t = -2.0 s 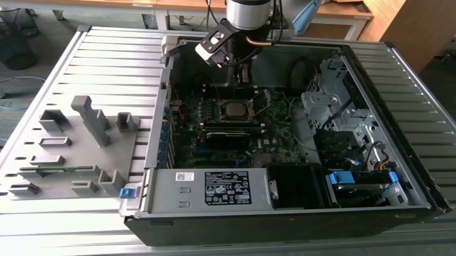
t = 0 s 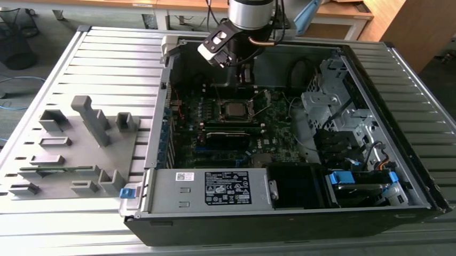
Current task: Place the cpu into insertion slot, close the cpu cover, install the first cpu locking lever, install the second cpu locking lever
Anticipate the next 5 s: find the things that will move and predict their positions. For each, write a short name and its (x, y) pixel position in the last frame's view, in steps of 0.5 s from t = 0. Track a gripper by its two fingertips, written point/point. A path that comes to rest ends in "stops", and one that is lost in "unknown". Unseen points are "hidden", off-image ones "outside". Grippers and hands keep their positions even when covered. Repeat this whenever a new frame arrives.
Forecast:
gripper: (242, 96)/(242, 96) (243, 96)/(243, 96) (245, 96)/(245, 96) (247, 96)/(247, 96) (249, 96)/(249, 96) (249, 96)/(249, 96) (249, 95)/(249, 95) (249, 95)/(249, 95) (250, 95)/(250, 95) (251, 95)/(251, 95) (253, 95)/(253, 95)

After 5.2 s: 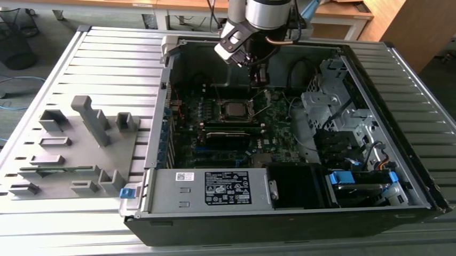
gripper: (254, 95)/(254, 95) (257, 95)/(257, 95) (258, 95)/(258, 95) (259, 95)/(259, 95) (262, 95)/(262, 95) (265, 95)/(265, 95) (269, 95)/(268, 95) (272, 95)/(272, 95) (276, 95)/(276, 95) stops

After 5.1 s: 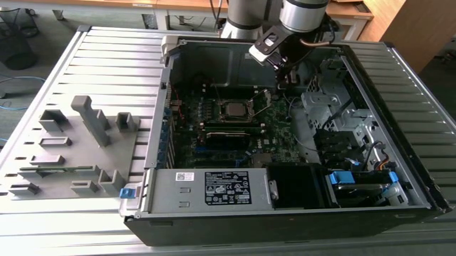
metal cpu locking lever: (261, 111) (261, 111) (261, 111) (260, 110) (259, 110) (258, 110) (257, 109) (255, 109) (252, 108) stops
gripper: (279, 95)/(279, 95) (279, 97)/(279, 97) (278, 99)/(278, 99) (278, 101)/(278, 100) (278, 101)/(278, 101) (274, 101)/(274, 101) (268, 101)/(267, 101) (260, 102)/(260, 101) (254, 102)/(254, 102) stops

